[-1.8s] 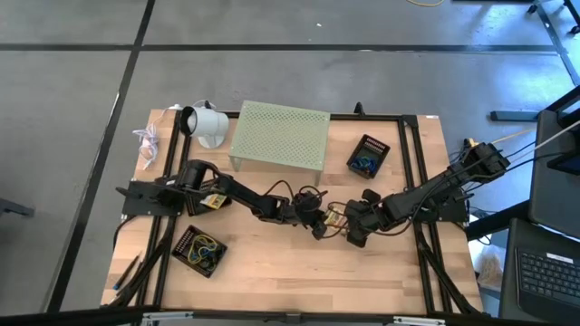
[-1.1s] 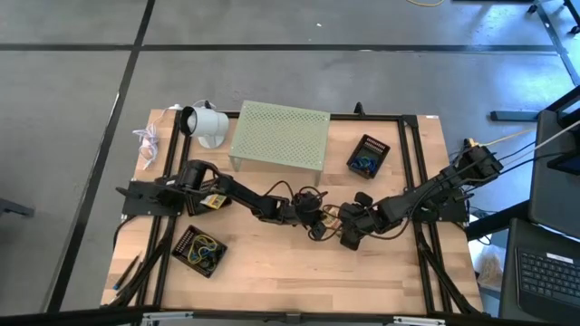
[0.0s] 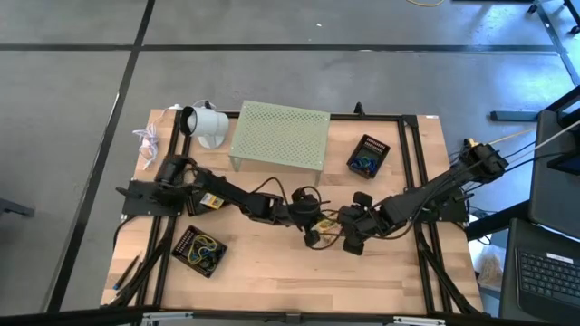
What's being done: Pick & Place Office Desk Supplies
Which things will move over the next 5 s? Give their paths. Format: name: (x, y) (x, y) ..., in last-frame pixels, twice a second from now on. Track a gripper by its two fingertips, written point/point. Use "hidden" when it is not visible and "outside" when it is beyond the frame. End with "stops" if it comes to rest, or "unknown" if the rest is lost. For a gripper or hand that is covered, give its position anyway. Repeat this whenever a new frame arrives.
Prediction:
yellow multimeter: (326, 221) (314, 219) (273, 214) (237, 204) (221, 196) (220, 200) (219, 196) (218, 194) (217, 194) (217, 194) hidden
robot's left gripper: (325, 217)/(325, 217) (311, 210)/(311, 210) (284, 209)/(284, 210) (220, 187)/(220, 187) (202, 187)/(202, 187) (200, 188)/(200, 188) (206, 186)/(206, 186) (207, 178)/(207, 178) (201, 181)/(201, 181) (199, 183)/(203, 188) (215, 184)/(221, 189)

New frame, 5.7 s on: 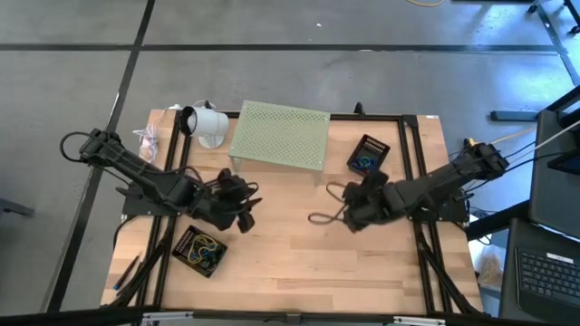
black basket with blue cables: (368, 157) (368, 157) (368, 157) (368, 157) (370, 157) (368, 143) (340, 123) (329, 129) (318, 134) (314, 136) (312, 136)
robot's left gripper: (258, 191)/(262, 198) (261, 200)/(264, 209) (262, 207)/(264, 215) (262, 206)/(265, 215) (262, 206)/(265, 214) (263, 207)/(264, 213) (262, 206)/(264, 213) (261, 206)/(263, 213) (261, 206)/(262, 213) (259, 205)/(261, 212) (225, 207)/(229, 216)
robot's right gripper: (350, 202)/(357, 189) (362, 179)/(370, 168) (360, 173)/(368, 162) (357, 180)/(363, 172) (360, 173)/(361, 172) (366, 163)/(366, 163) (334, 145)/(334, 144) (316, 151)/(316, 150) (313, 155)/(314, 153) (311, 156)/(313, 149) (315, 152)/(318, 144)

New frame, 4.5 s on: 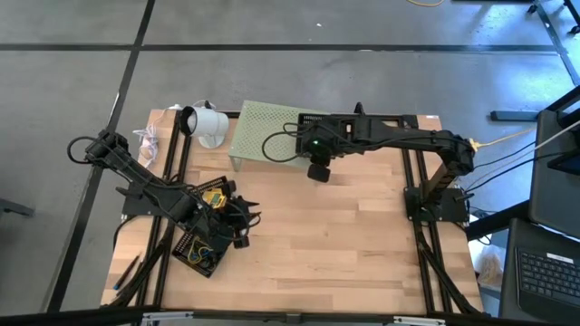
yellow multimeter: (213, 198) (213, 198) (213, 198) (214, 198) (215, 198) (214, 197) (219, 195) (234, 187) (241, 134) hidden hidden
black plastic basket: (211, 196) (211, 196) (211, 196) (211, 196) (211, 196) (210, 194) (215, 193) (230, 185) (239, 133) (249, 126) (252, 126)
robot's left gripper: (259, 205)/(261, 212) (225, 207)/(229, 216) (208, 208)/(210, 219) (196, 211)/(198, 220) (198, 213)/(200, 221) (196, 211)/(197, 215) (204, 213)/(204, 213) (221, 209)/(221, 209) (234, 159)/(234, 159) (241, 147)/(241, 147) (241, 142)/(245, 147)

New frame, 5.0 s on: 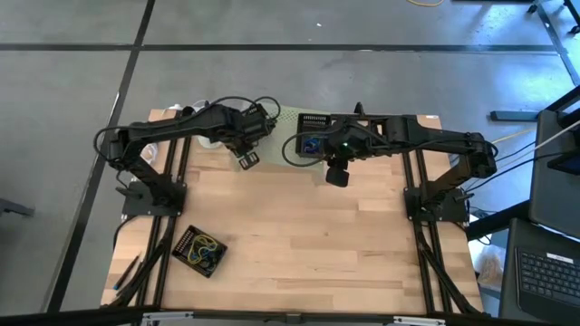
yellow multimeter: hidden (256, 126) (257, 126) hidden hidden (262, 119) (268, 119) (277, 120) (281, 123) stops
black plastic basket: (252, 126) (251, 127) (251, 126) (248, 126) (247, 125) (253, 124) (262, 124) (270, 125) (275, 127) stops
robot's left gripper: (241, 142)/(245, 147) (234, 133)/(234, 141) (231, 134)/(229, 141) (234, 136)/(230, 143) (235, 142)/(234, 142) (252, 145)/(252, 146) (264, 144)/(264, 144) (273, 143)/(273, 143) (276, 142)/(276, 146) (259, 121)/(260, 128) (252, 133)/(254, 138)

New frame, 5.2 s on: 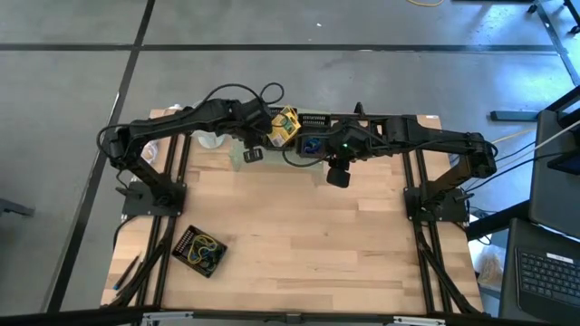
black basket with yellow cables: (199, 251) (199, 251) (199, 251) (199, 251) (199, 251) (199, 251) (199, 251) (199, 252) (215, 239) (235, 222) (243, 190)
robot's left gripper: (260, 135)/(261, 140) (249, 138)/(250, 143) (238, 187)/(243, 197) (230, 244)/(239, 251) (222, 263)/(230, 270) (223, 264)/(231, 272) (213, 258)/(221, 266) (219, 260)/(223, 265) (226, 266)/(226, 267) (244, 254)/(244, 254) (254, 220)/(254, 220)
robot's right gripper: (325, 160)/(327, 152) (325, 161)/(327, 152) (325, 161)/(327, 152) (320, 165)/(321, 157) (320, 164)/(322, 155) (321, 177)/(321, 168) stops

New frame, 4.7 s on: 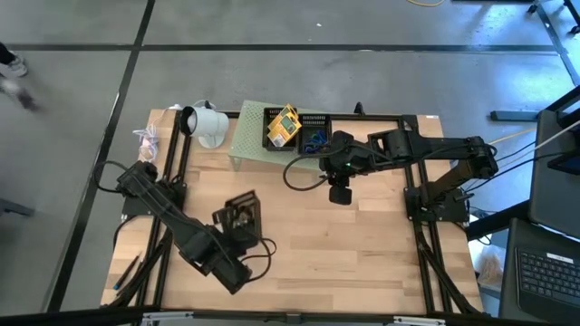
black basket with yellow cables: (243, 216) (243, 173) (242, 131) (234, 120) (234, 122) (241, 121) (246, 122) stops
robot's left gripper: (245, 241)/(245, 241) (260, 204)/(260, 205) (255, 156)/(255, 156) (232, 143)/(232, 143) (239, 144)/(239, 144) (247, 140)/(247, 141) (248, 140)/(248, 141) (248, 140)/(248, 140) (247, 136)/(248, 141) (249, 138)/(249, 145) (256, 162)/(258, 169)

